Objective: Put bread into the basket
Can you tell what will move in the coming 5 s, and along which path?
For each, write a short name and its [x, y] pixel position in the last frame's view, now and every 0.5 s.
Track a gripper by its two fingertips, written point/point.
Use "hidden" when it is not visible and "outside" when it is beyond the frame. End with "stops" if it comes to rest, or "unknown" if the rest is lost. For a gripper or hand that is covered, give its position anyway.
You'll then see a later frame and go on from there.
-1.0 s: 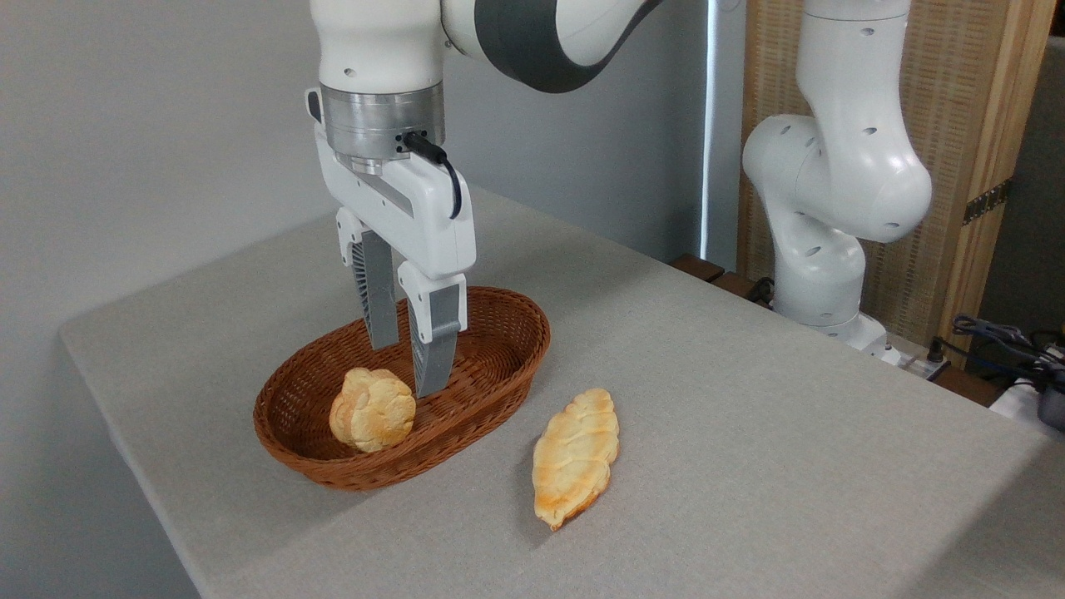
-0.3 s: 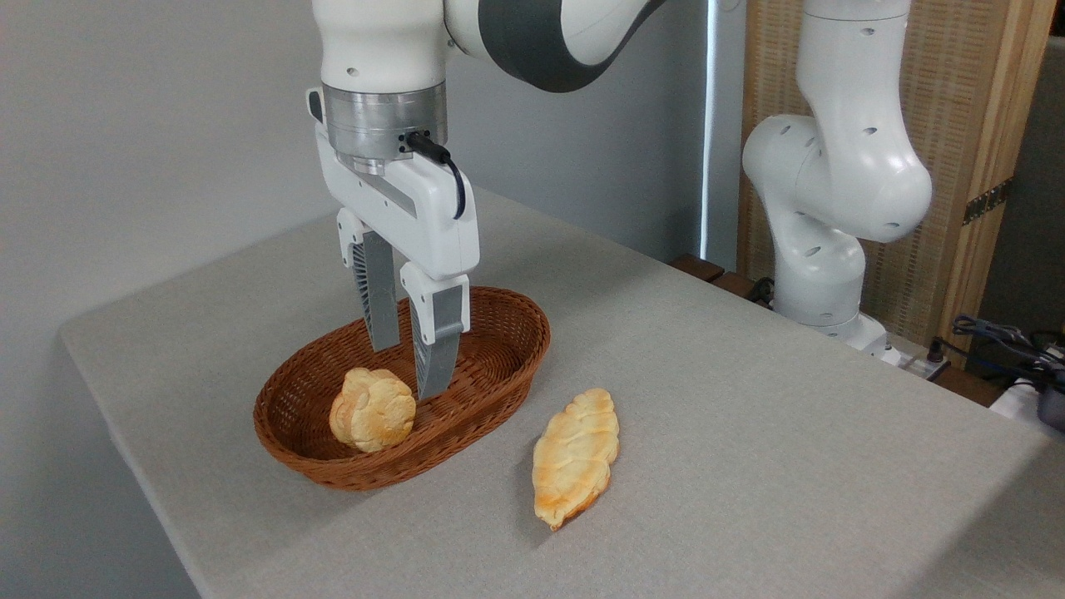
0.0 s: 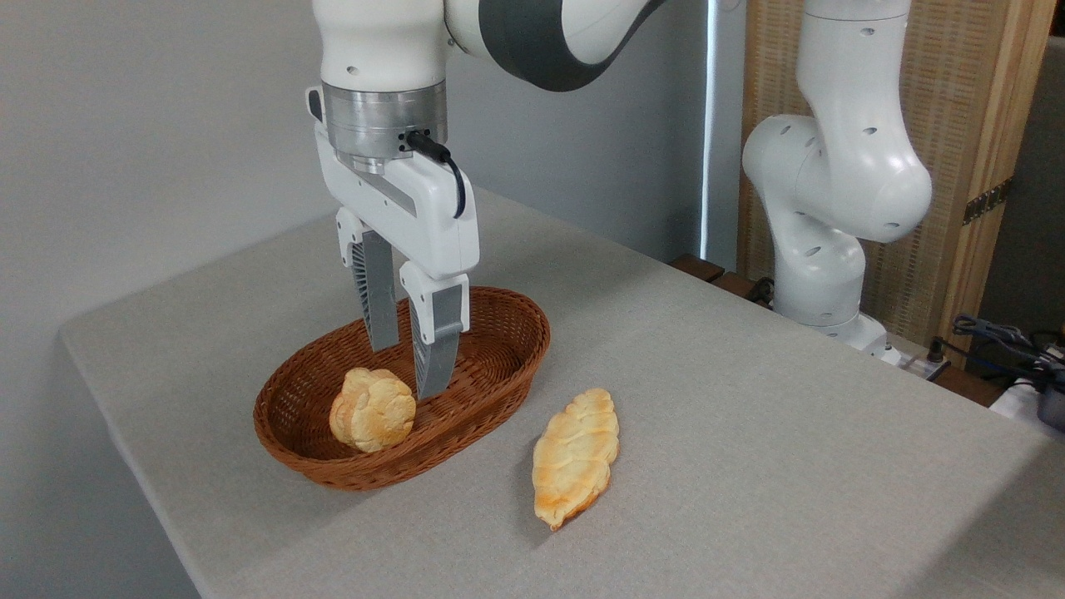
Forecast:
long golden bread: [576, 458] [576, 458] [576, 458] [576, 458] [575, 459] [574, 461] [572, 462] [572, 461] [531, 428] [479, 388] [426, 348]
robot gripper: [384, 348]/[431, 396] [394, 354]/[444, 403] [488, 426]/[554, 474] [515, 439]/[583, 485] [527, 449]/[595, 493] [529, 456]/[596, 500] [532, 464]/[595, 505] [539, 470]/[583, 499] [499, 436]/[536, 462] [447, 392]/[481, 417] [395, 348]/[425, 372]

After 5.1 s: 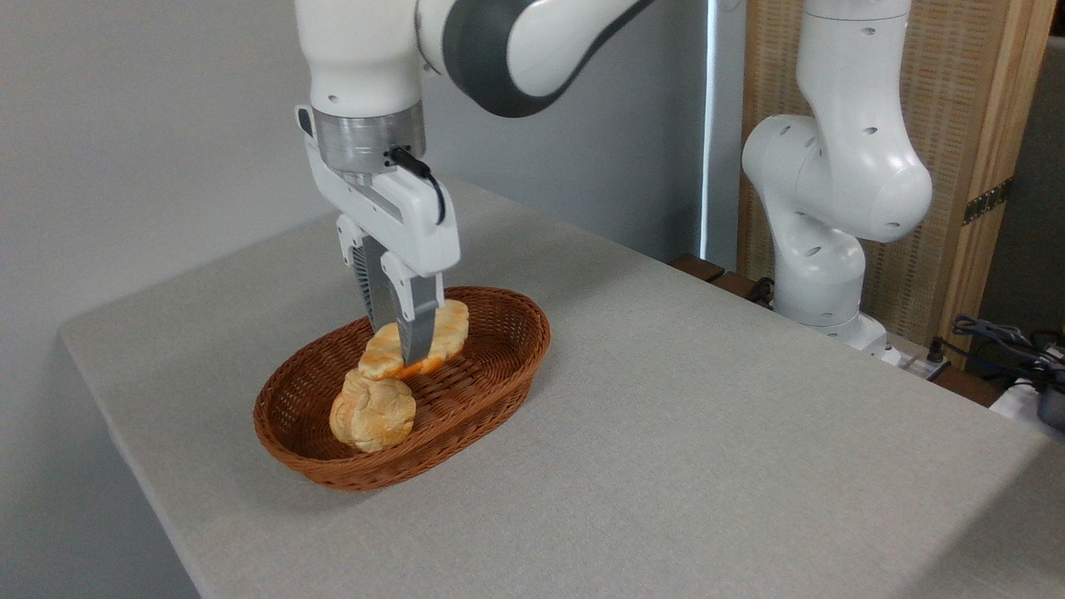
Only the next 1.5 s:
long golden bread: [416, 339] [399, 351] [396, 379] [396, 379]
robot gripper: [384, 339]/[414, 363] [376, 321]/[404, 348] [361, 323]/[403, 361] [369, 356]/[433, 398]

